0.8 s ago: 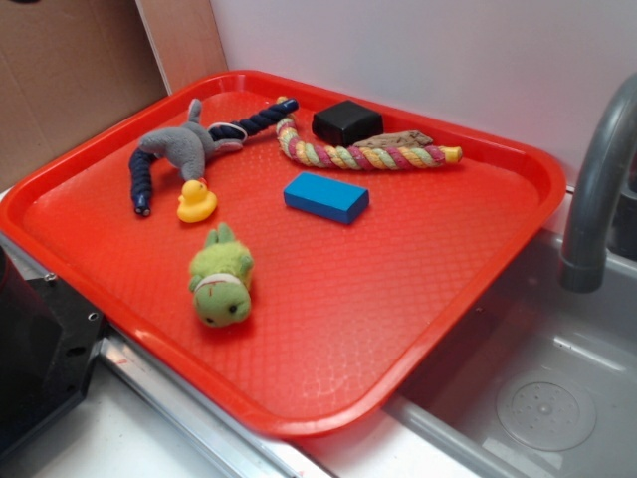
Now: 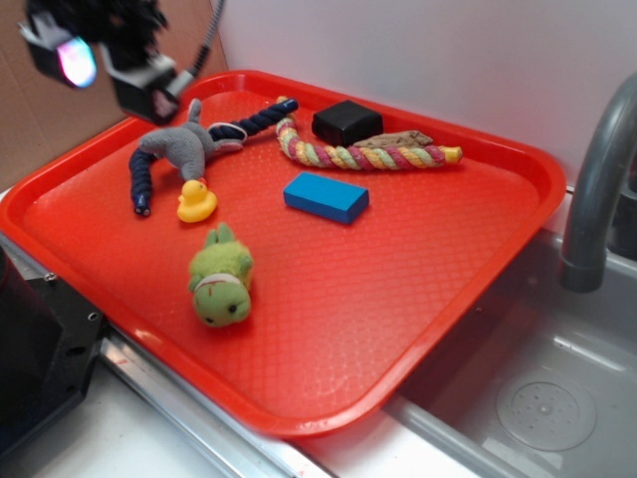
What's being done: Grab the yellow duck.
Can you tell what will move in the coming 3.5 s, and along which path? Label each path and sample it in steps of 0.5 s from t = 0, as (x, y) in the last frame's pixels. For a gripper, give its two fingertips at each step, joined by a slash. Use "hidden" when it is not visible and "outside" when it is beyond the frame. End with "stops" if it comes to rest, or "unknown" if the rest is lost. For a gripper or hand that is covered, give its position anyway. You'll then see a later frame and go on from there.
yellow rubber duck: (197, 202) (197, 200) (198, 198) (206, 190) (219, 176) (219, 176) (223, 178) (198, 158)
grey plush toy: (188, 143) (188, 143) (188, 142) (187, 139) (181, 141) (181, 140) (191, 130) hidden
navy blue rope: (197, 148) (197, 148) (197, 148) (197, 148) (197, 148) (197, 148) (202, 140) (205, 136)
robot's right gripper: (69, 68)/(138, 94) (168, 148)/(226, 168) (183, 189)/(237, 212) (191, 194)/(243, 214) (130, 118)/(189, 130) (157, 144)/(226, 136) (200, 177)/(264, 169) (197, 169)/(240, 172)

